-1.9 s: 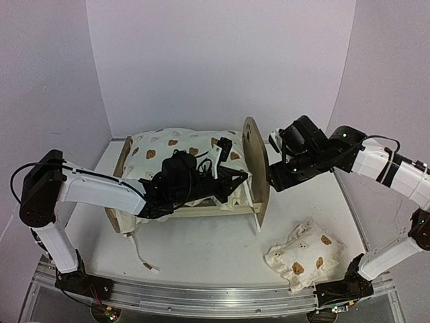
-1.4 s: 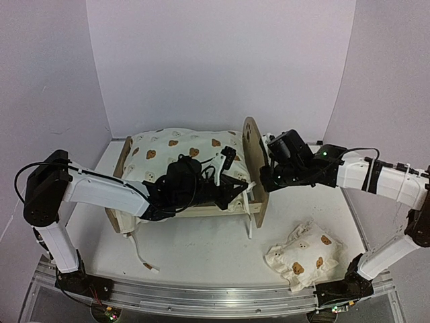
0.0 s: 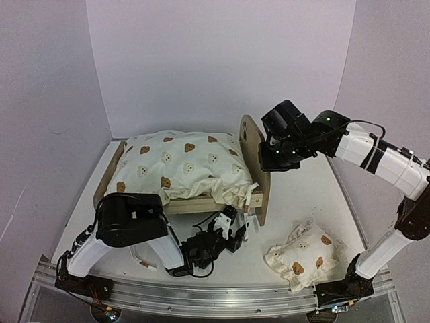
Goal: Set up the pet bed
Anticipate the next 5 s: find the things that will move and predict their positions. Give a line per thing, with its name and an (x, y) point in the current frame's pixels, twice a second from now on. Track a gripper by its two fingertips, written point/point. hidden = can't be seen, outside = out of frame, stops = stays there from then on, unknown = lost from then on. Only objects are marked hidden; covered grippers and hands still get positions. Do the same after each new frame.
wooden pet bed frame: (187, 176) (186, 176) (180, 177) (175, 177) stops
large bear-print cushion with ties: (177, 171) (176, 171) (172, 172) (169, 172) stops
robot's left gripper: (232, 215)/(247, 223) (246, 213)/(253, 218) (245, 230)/(245, 231) (239, 243)/(239, 243) (235, 244)/(236, 244) (233, 244)/(233, 244) (233, 243)/(233, 243) (231, 244)/(231, 244) (231, 239)/(231, 239) stops
robot's right gripper: (261, 163)/(265, 163) (259, 163)/(263, 163) (254, 164)/(258, 164) (242, 173)/(248, 172) (252, 210)/(269, 204) (237, 244)/(244, 243) (231, 245)/(237, 244) (228, 249)/(237, 247) (232, 246)/(239, 244) (236, 250)/(244, 240) (226, 250)/(231, 245)

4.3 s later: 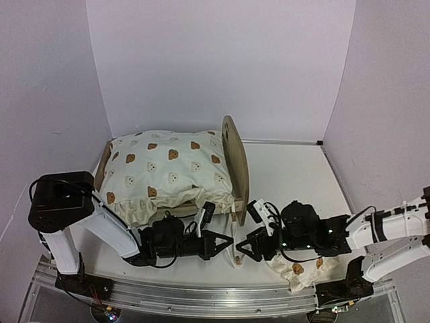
robot's left gripper: (232, 241)/(232, 241) (233, 240)/(233, 240) (232, 238)/(233, 238) (232, 238)/(233, 239) (230, 238)/(233, 239) (224, 224)/(239, 227) (227, 215)/(242, 215) (233, 210)/(241, 209) (231, 210)/(232, 210) (230, 218)/(231, 218) (230, 216)/(230, 216)
robot's right gripper: (236, 248)/(247, 238) (229, 251)/(234, 244) (228, 246)/(228, 246) (227, 247)/(230, 244) (230, 245)/(230, 244) (245, 242)/(246, 242) (247, 243)/(247, 243) (247, 240)/(247, 240) (251, 234)/(251, 233) (234, 217)/(234, 217) (226, 213)/(226, 212)

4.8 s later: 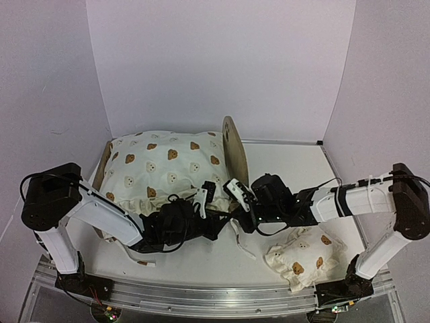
robot's left gripper: (230, 216)/(230, 216) (223, 215)/(229, 217) (203, 227)/(209, 232) (205, 217)/(209, 221) (207, 206)/(208, 207) (209, 209)/(212, 213) (205, 210)/(216, 221) (212, 186)/(220, 194) (207, 181)/(213, 186) (220, 207)/(224, 210) (216, 215)/(217, 215)
robot's right gripper: (232, 215)/(232, 215) (223, 213)/(224, 212) (222, 215)/(222, 215) (222, 214)/(222, 214) (226, 211)/(226, 210) (220, 209)/(220, 208) (220, 205)/(220, 204) (220, 206)/(220, 206) (228, 209)/(228, 208) (234, 205)/(234, 205) (239, 209)/(239, 209)

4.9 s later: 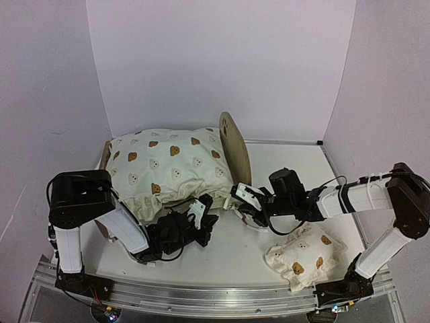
robot's left gripper: (216, 217)/(217, 217) (220, 202)/(221, 202) (227, 206)/(231, 208) (224, 204)/(231, 211) (222, 206)/(227, 211) (210, 203)/(213, 205) (220, 197)/(222, 199) (220, 200)/(225, 205) (220, 204)/(224, 209) (220, 203)/(226, 209) (231, 205)/(233, 209)
robot's right gripper: (239, 209)/(239, 209) (238, 209)/(238, 208) (232, 202)/(232, 202) (231, 204)/(231, 204) (228, 204)/(228, 204) (226, 207)/(226, 207) (227, 207)/(227, 207) (227, 207)/(227, 207) (228, 208)/(228, 207) stops

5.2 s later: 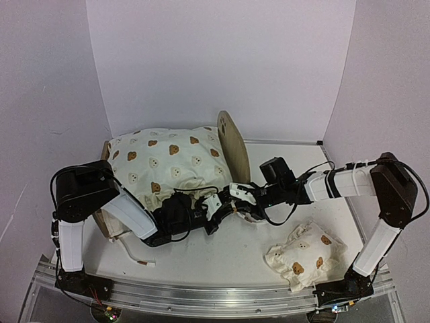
robot's left gripper: (232, 207)/(234, 211) (232, 207)/(232, 208) (226, 203)/(227, 204) (226, 201)/(226, 201) (227, 202)/(227, 202) (226, 201)/(227, 202) (226, 201)/(227, 202) (226, 196)/(226, 197) (223, 163)/(224, 164) (218, 205)/(227, 207) (192, 202)/(202, 205)
robot's right gripper: (231, 210)/(231, 210) (231, 209)/(232, 208) (242, 214)/(249, 202) (246, 218)/(259, 208) (245, 220)/(254, 215) (250, 240)/(259, 237) (243, 224)/(258, 214) (249, 218)/(250, 218) (252, 217)/(252, 217) (247, 217)/(253, 215) (221, 212)/(234, 199)

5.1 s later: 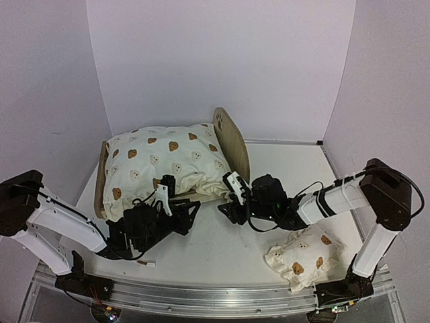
robot's left gripper: (190, 201)/(199, 203) (191, 202)/(199, 205) (187, 203)/(197, 207) (209, 209)/(214, 216) (219, 198)/(222, 206) (224, 201)/(226, 206) (224, 202)/(225, 206) (223, 203)/(224, 204) (217, 196)/(218, 197) (219, 195)/(219, 195) (224, 187)/(225, 188)
robot's right gripper: (219, 207)/(231, 197) (221, 199)/(232, 191) (223, 197)/(224, 196) (225, 199)/(225, 199) (224, 202)/(224, 202) (225, 203)/(225, 203) (226, 204)/(226, 203) (226, 204)/(226, 203) (244, 215)/(252, 207) (241, 222)/(252, 215) (246, 216)/(247, 216)

